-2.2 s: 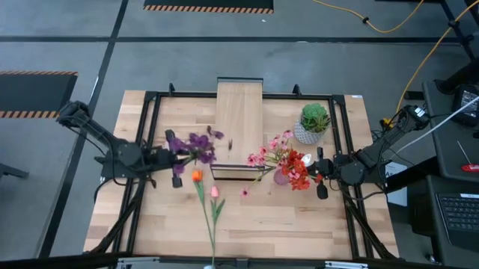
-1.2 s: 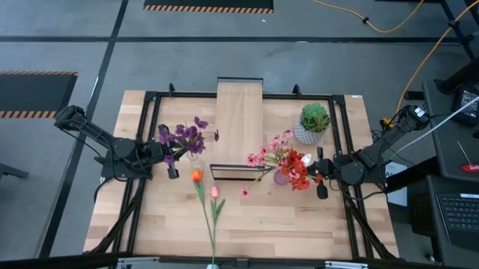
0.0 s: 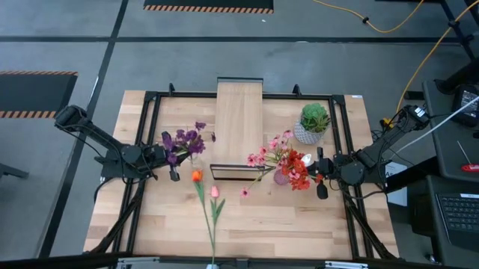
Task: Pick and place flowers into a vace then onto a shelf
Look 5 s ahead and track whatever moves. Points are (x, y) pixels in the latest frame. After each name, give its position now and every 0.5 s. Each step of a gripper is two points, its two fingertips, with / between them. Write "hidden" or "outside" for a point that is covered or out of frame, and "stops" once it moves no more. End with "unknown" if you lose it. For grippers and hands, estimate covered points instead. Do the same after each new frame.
robot's left gripper: (193, 149)/(194, 151) (192, 144)/(194, 152) (192, 144)/(195, 154) (194, 145)/(197, 155) (187, 149)/(190, 157) (181, 154)/(183, 163) (170, 170)/(172, 175) (167, 189)/(171, 194) (174, 215)/(177, 221) (185, 228)/(188, 234) (186, 228)/(191, 233)

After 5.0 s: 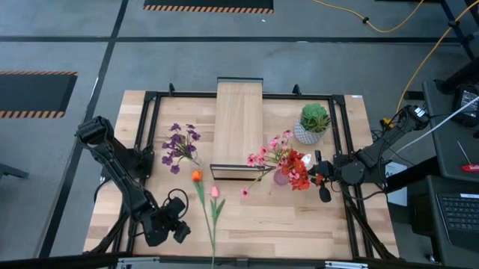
robot's left gripper: (186, 228)/(191, 233) (197, 227)/(201, 231) (194, 230)/(197, 233) (200, 225)/(203, 228) (205, 219)/(207, 223) (206, 218)/(208, 222) (208, 211)/(214, 218) (209, 214)/(218, 221) (213, 218)/(223, 224) stops

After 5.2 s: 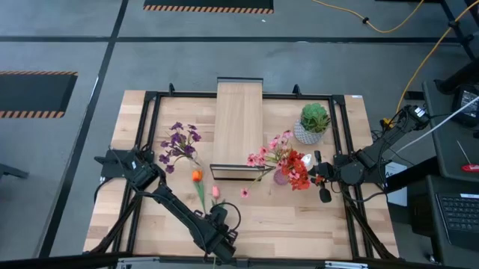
pink tulip: (216, 217) (213, 209) (209, 202) (207, 196) (209, 191) (211, 184) (211, 165) (208, 140) (203, 137) (198, 134) (194, 131)
robot's left gripper: (214, 221)/(220, 225) (216, 224)/(217, 224) (211, 210)/(211, 210) (203, 203)/(204, 204) (206, 201)/(206, 201) (211, 193)/(211, 193) (208, 166)/(208, 166) (209, 140)/(210, 140) (203, 139)/(203, 139) (196, 135)/(197, 135) (195, 134)/(195, 134)
robot's right gripper: (298, 178)/(298, 178) (298, 179)/(298, 179) (314, 176)/(314, 176) (313, 172)/(313, 171) (309, 170)/(309, 170) (308, 167)/(307, 167) (305, 167)/(305, 167) stops

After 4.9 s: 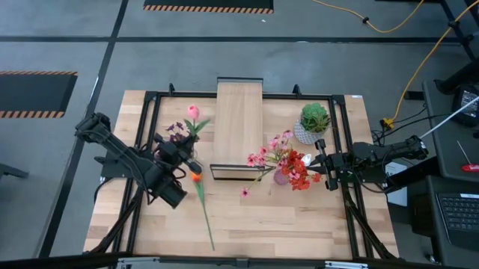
pink tulip: (194, 132) (193, 128) (192, 126) (192, 128) (192, 134) (193, 139) (195, 141) (196, 144) (194, 148) (193, 152) (193, 153)
robot's left gripper: (195, 134)/(195, 134) (195, 131)/(195, 131) (194, 129)/(194, 129) (194, 131)/(195, 131) (195, 136)/(195, 136) (195, 141)/(195, 141) (198, 145)/(199, 145) (197, 144)/(199, 146) (193, 147)/(200, 153) (198, 147)/(205, 155) (196, 140)/(203, 148)

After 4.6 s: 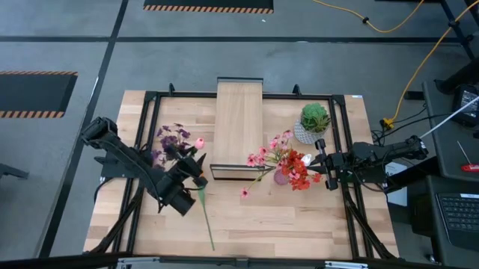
robot's left gripper: (198, 145)/(205, 153) (196, 141)/(203, 149) (197, 144)/(203, 154) (194, 154)/(199, 165) (186, 173)/(191, 183) (190, 188)/(196, 197) (189, 225)/(190, 225) (190, 247)/(190, 247) (191, 232)/(191, 232) (204, 215)/(204, 215) (201, 212)/(205, 213)

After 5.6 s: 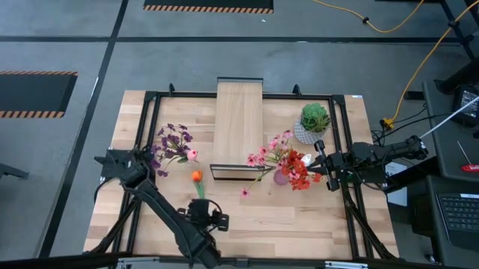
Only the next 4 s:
orange tulip: (202, 200) (202, 200) (202, 200) (202, 200) (202, 200) (202, 200) (212, 201) (221, 202) (229, 200)
robot's left gripper: (203, 207)/(215, 208) (202, 206)/(213, 207) (197, 201)/(207, 201) (197, 198)/(207, 198) (197, 198)/(207, 198) (203, 201)/(204, 201) (212, 213)/(212, 213) (226, 212)/(226, 212) (228, 206)/(228, 206)

